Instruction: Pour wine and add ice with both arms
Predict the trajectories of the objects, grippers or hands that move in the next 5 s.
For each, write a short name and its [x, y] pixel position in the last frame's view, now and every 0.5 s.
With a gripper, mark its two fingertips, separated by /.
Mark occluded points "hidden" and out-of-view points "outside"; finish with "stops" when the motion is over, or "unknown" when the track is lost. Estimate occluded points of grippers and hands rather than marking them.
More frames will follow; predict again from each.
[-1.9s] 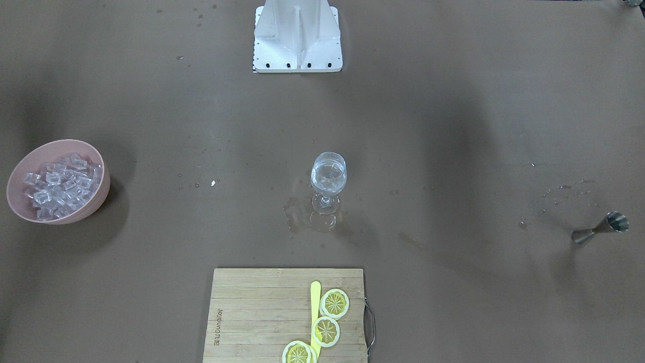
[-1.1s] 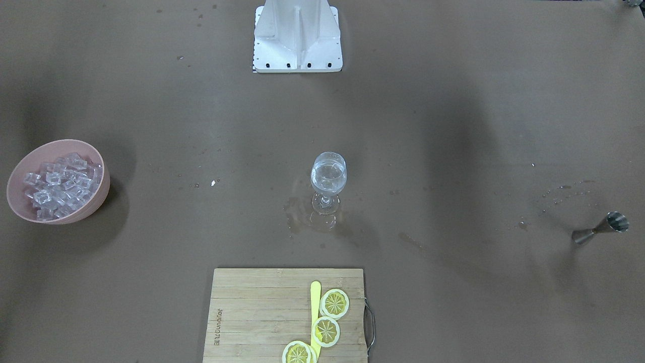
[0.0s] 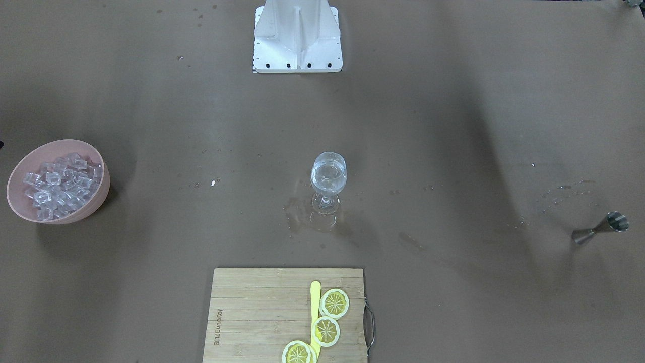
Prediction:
robot's left gripper: outside outside/[640, 198] [641, 198]/[610, 199] [619, 199]/[587, 199] [619, 198]/[587, 199] [611, 206]/[578, 208] [604, 215]/[570, 217] [599, 220]/[567, 222] [605, 223]/[578, 224] [612, 226]/[587, 228] [612, 230]/[589, 231]
robot's right gripper: outside [14, 174]/outside [26, 183]/outside [41, 192]/[1, 185] [64, 206]/[27, 199] [59, 200]/[23, 192] [60, 192]/[26, 183] [65, 192]/[34, 181] [65, 193]/[38, 179] [63, 194]/[39, 181] [64, 195]/[41, 183]

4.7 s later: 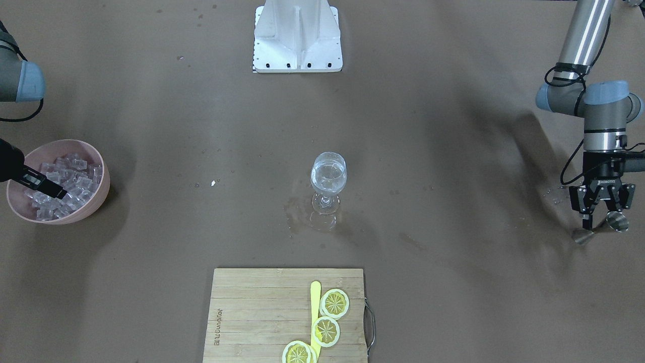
steel jigger: [602, 227] [602, 227] [602, 227] [603, 228] [605, 230] [608, 232] [617, 235] [611, 225] [603, 214] [539, 198] [448, 180]
robot's left gripper: [612, 228]/[587, 229] [612, 232]/[589, 234] [609, 237]/[589, 238] [606, 239]/[590, 241] [605, 240]/[593, 241] [604, 241]/[596, 242] [613, 247]/[604, 247] [621, 250]/[610, 250] [608, 233]/[596, 234] [554, 231]/[540, 232] [442, 205]/[429, 207]
robot's right gripper: [63, 196]/[40, 183] [65, 194]/[42, 181] [71, 190]/[49, 179] [70, 188]/[57, 181] [70, 183]/[66, 181] [87, 186]/[75, 181] [96, 187]/[70, 177] [99, 184]/[72, 175] [96, 179]/[66, 174] stops

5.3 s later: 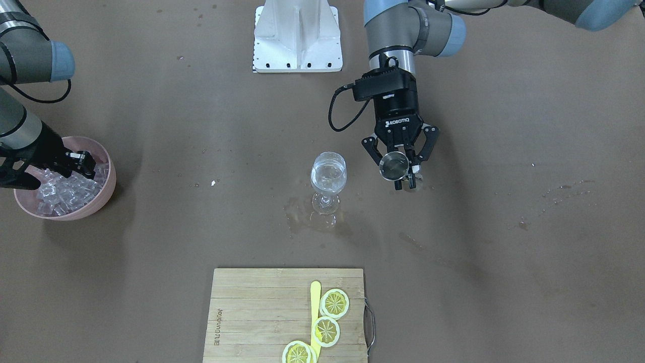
steel jigger: [399, 170] [382, 160] [371, 153] [360, 146] [359, 147] [364, 150] [364, 150] [363, 148] [361, 146] [356, 144] [377, 154]
robot's left gripper: [411, 189]/[400, 191] [393, 177]/[383, 179] [382, 171]/[373, 173] [371, 160]/[362, 163] [373, 160]/[365, 163] [377, 163]/[370, 166] [376, 161]/[370, 164] [379, 161]/[373, 164] [377, 158]/[372, 161] [369, 155]/[363, 159] [377, 157]/[370, 160]
robot's right gripper: [93, 178]/[72, 176] [80, 172]/[77, 171] [84, 172]/[70, 170] [90, 171]/[60, 166] [91, 169]/[62, 165] [92, 172]/[65, 168] [87, 172]/[73, 170] [86, 172]/[76, 170] [93, 172]/[69, 168] [96, 171]/[72, 168] [93, 171]/[83, 170]

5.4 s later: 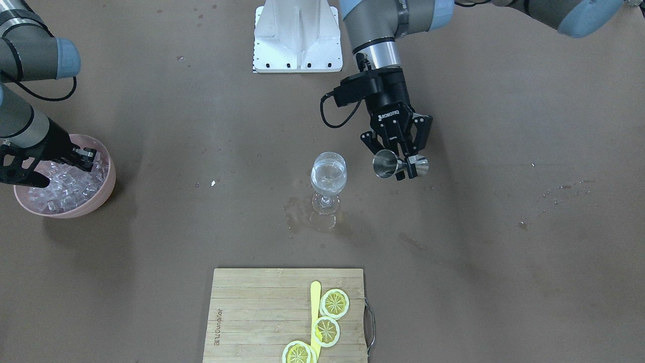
steel jigger: [398, 164] [490, 203] [578, 240] [596, 237] [615, 233] [623, 227] [623, 219] [616, 217] [608, 216] stops
robot's left gripper: [414, 179]/[404, 181] [500, 217]/[487, 218] [576, 247]/[563, 248] [604, 260]/[592, 260] [617, 249]/[606, 248] [624, 237]/[613, 236] [623, 231]/[613, 230] [615, 228]/[606, 227] [603, 227]/[594, 226] stops
robot's right gripper: [92, 170]/[89, 169] [83, 172]/[81, 172] [92, 177]/[65, 174] [93, 185]/[66, 182] [92, 186]/[66, 183] [90, 188]/[67, 186] [87, 190]/[70, 188] [85, 190]/[72, 188] [79, 179]/[65, 177] [92, 164]/[77, 162] [126, 180]/[110, 177]

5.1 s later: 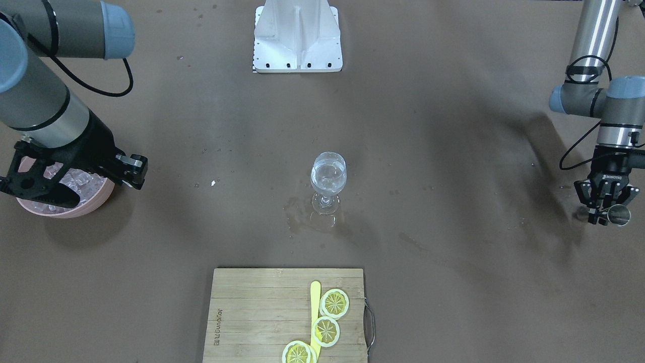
steel jigger: [605, 215] [601, 225] [597, 234] [594, 242] stops
robot's left gripper: [601, 225]/[592, 224] [601, 224]/[593, 223] [602, 224]/[592, 223] [607, 220]/[590, 218] [600, 213]/[584, 210] [613, 203]/[592, 198] outside/[633, 194] outside outside outside outside
robot's right gripper: [139, 186]/[123, 182] [206, 199]/[190, 195] [279, 205]/[262, 201] [327, 192]/[311, 188] [342, 180]/[326, 177] [344, 176]/[329, 172] [339, 171]/[324, 168] [345, 171]/[315, 165] [343, 178]/[298, 169] [227, 230]/[177, 225] [73, 232]/[16, 230]

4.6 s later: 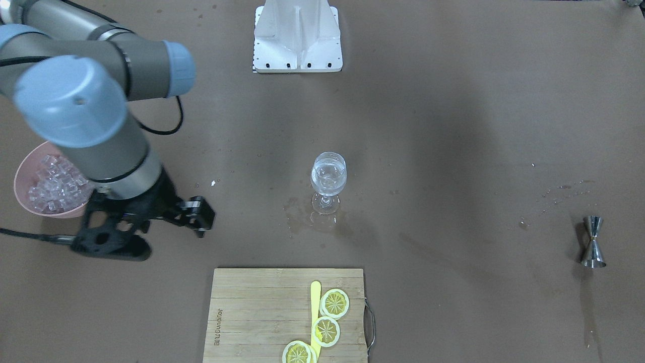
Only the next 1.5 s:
robot's right gripper: [202, 234]/[151, 230] [54, 228]/outside outside outside

